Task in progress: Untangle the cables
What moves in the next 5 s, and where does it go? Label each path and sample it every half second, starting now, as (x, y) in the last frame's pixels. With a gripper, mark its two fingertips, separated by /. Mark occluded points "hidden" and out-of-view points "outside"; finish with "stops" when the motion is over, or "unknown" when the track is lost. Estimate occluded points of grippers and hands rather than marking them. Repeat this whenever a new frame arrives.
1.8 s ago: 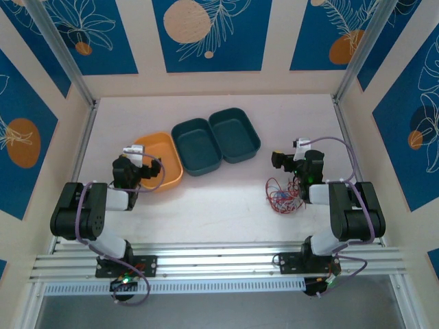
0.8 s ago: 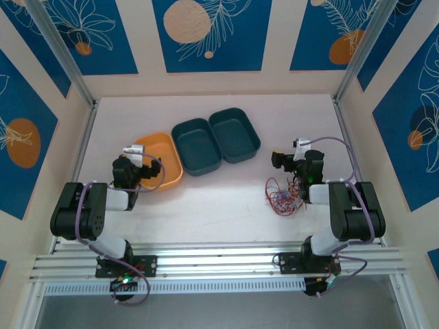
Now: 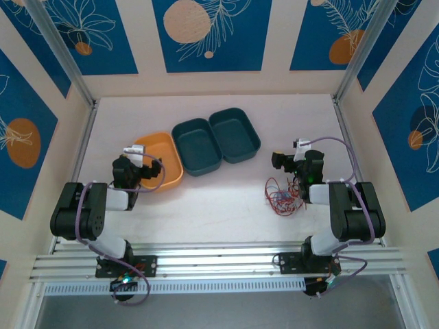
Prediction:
tangled red cables: (285, 197) (285, 197) (285, 197) (285, 197) (283, 197) (273, 194) (251, 195) (237, 196) stops
tangled blue cables: (282, 197) (282, 197) (282, 197) (282, 197) (281, 196) (272, 194) (249, 196) (236, 198) stops
white cable: (289, 194) (289, 194) (289, 194) (289, 194) hidden (277, 191) (255, 192) (242, 193) stops
white cable: (294, 199) (294, 199) (294, 199) (294, 199) hidden hidden hidden (247, 196) stops
robot's left gripper: (133, 155)/(156, 157) (126, 147)/(150, 149) (116, 143)/(141, 141) (147, 154)/(169, 154) (158, 159)/(180, 159) (163, 158)/(183, 156) (174, 157)/(194, 158) (178, 158)/(199, 162) (192, 164)/(212, 172) (209, 181)/(228, 193) (212, 184)/(231, 196)
robot's right gripper: (278, 152)/(300, 152) (290, 143)/(314, 146) (320, 157)/(339, 174) (295, 187)/(308, 200) (279, 202)/(293, 212) (281, 196)/(281, 196) (252, 190)/(252, 191) (245, 194)/(249, 196) (247, 194)/(253, 196) (252, 188)/(254, 190) (248, 184)/(253, 187)

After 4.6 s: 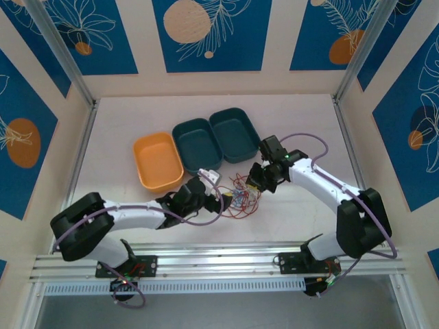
white cable: (244, 193) (244, 193) (244, 193) (244, 193) (244, 193) (244, 193) (245, 193) (245, 191) (247, 183) (248, 172) (251, 156)
robot's right gripper: (249, 185)/(252, 187) (248, 184)/(253, 187) (246, 184)/(251, 187) (245, 187)/(250, 190) (246, 186)/(251, 189) (246, 188)/(249, 189) (248, 188)/(249, 189) (249, 182)/(249, 182) (250, 170)/(251, 170) (256, 155)/(257, 155) (261, 130)/(261, 130)

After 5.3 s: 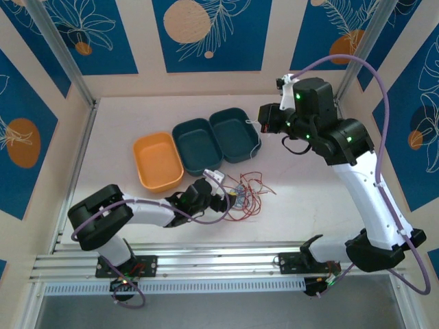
white cable: (253, 147) (256, 129) (259, 115) (260, 102) (261, 90) (244, 101) (239, 99) (238, 131) (235, 136) (234, 139) (234, 143)
robot's left gripper: (216, 184)/(234, 194) (216, 183)/(233, 194) (216, 183)/(233, 194) (216, 183)/(233, 194) (215, 180)/(234, 192) (197, 165)/(220, 176) (174, 164)/(200, 171) (168, 164)/(195, 170) (170, 164)/(197, 170) (174, 163)/(200, 169) (178, 163)/(204, 168)
robot's right gripper: (261, 112)/(262, 112) (269, 84)/(269, 84) (272, 64)/(273, 64) (282, 49)/(283, 49) (291, 37)/(292, 36) (257, 50)/(258, 50) (247, 63)/(247, 63) (246, 95)/(246, 95) (240, 118)/(240, 118) (239, 133)/(247, 133) (252, 145)/(260, 146)

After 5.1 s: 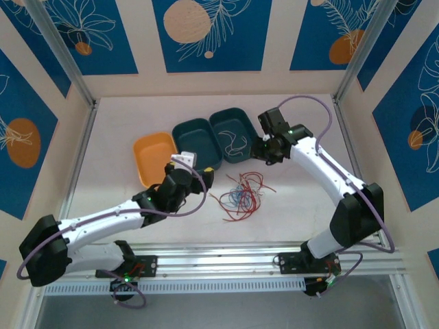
white cable: (252, 194) (252, 194) (252, 194) (252, 194) (256, 179) (261, 165) (264, 149) (265, 130) (262, 124) (261, 120) (264, 116)
robot's left gripper: (182, 164)/(207, 169) (193, 170)/(217, 176) (193, 171)/(217, 176) (194, 171)/(217, 176) (205, 171)/(227, 180) (212, 172)/(233, 182) (218, 169)/(238, 180) (221, 168)/(239, 180) (241, 157)/(255, 172) (253, 153)/(266, 166) (257, 149)/(263, 153)
robot's right gripper: (255, 154)/(263, 155) (261, 192)/(267, 194) (260, 198)/(266, 201) (263, 199)/(263, 199) (267, 175)/(268, 175) (271, 148)/(272, 148) (267, 122)/(267, 122) (268, 98)/(268, 98) (262, 93)/(262, 93) (263, 88)/(264, 88) (264, 87)/(265, 87)

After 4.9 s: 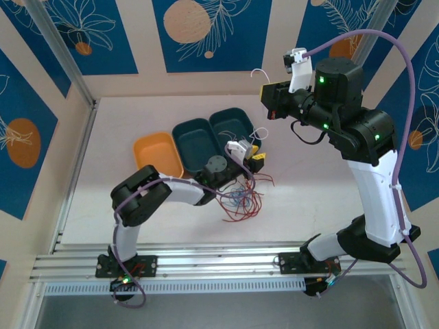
white cable: (260, 119) (275, 108) (277, 104) (281, 99) (289, 91) (285, 87) (278, 83) (266, 94) (254, 109) (242, 124) (236, 136)
robot's left gripper: (257, 148)/(264, 154) (254, 158)/(257, 160) (253, 155)/(265, 167) (263, 144)/(275, 156) (268, 152)/(269, 152) (265, 156)/(267, 159) (248, 153)/(263, 169) (214, 161)/(233, 175) (180, 162)/(204, 171) (168, 164)/(194, 172) (168, 165)/(194, 172)
robot's right gripper: (263, 88)/(263, 88) (283, 72)/(283, 72) (289, 67)/(290, 67) (284, 65)/(284, 65) (296, 54)/(297, 54) (331, 39)/(332, 39) (301, 50)/(301, 50) (282, 64)/(283, 64) (258, 83)/(259, 83) (242, 96)/(243, 96) (235, 117)/(235, 117)

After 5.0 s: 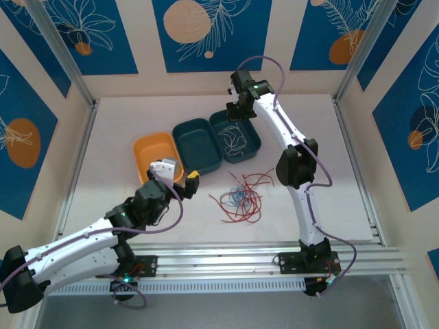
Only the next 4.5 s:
robot's left gripper: (168, 165)/(194, 172) (167, 166)/(193, 173) (169, 167)/(195, 173) (180, 167)/(205, 172) (193, 177)/(217, 182) (200, 188)/(221, 191) stops
robot's right gripper: (235, 119)/(235, 119) (232, 130)/(239, 129) (239, 128)/(248, 127) (256, 164)/(265, 166) (259, 186)/(269, 188) (254, 185)/(261, 188) (246, 179)/(251, 181) (239, 187)/(245, 189) (238, 185)/(246, 187) (239, 184)/(245, 186)

